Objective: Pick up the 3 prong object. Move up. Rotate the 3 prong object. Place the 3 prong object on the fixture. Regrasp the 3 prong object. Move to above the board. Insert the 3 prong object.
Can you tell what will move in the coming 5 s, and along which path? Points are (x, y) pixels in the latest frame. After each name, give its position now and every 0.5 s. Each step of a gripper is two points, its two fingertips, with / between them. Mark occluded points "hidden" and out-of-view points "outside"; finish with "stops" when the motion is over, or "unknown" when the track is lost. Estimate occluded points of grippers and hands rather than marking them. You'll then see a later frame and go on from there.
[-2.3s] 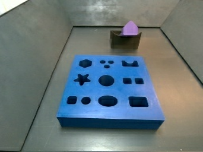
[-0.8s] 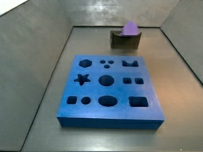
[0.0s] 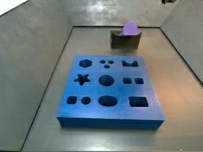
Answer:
purple three-prong object: (129, 30) (129, 30) (129, 30) (129, 30) (129, 30) (129, 30) (129, 30) (129, 30) (129, 30) (131, 20) (133, 11)
gripper: outside outside outside outside outside outside (136, 5)/(113, 5) (137, 20)/(115, 20) (136, 33)/(116, 33) (131, 35)/(122, 35) (135, 19)/(126, 19)

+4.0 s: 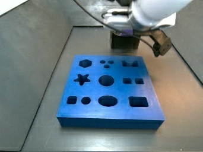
purple three-prong object: (129, 30) (131, 20) (133, 11) (135, 3) hidden hidden hidden (113, 1) (104, 3) (103, 4) (107, 9)
gripper: (136, 33)/(116, 33) (131, 35)/(122, 35) (135, 19)/(126, 19) (140, 3)/(130, 4) outside outside outside outside outside outside outside

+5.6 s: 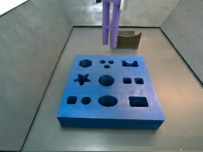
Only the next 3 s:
purple three-prong object: (111, 17) (107, 26) (108, 34) (107, 37) (106, 39) (105, 44) (104, 48)
gripper: (118, 10)/(104, 6) (110, 27)/(100, 21) (110, 34)/(102, 29) (110, 39)/(102, 33) (108, 38)/(101, 33) (106, 47)/(100, 41) (105, 52)/(99, 46)

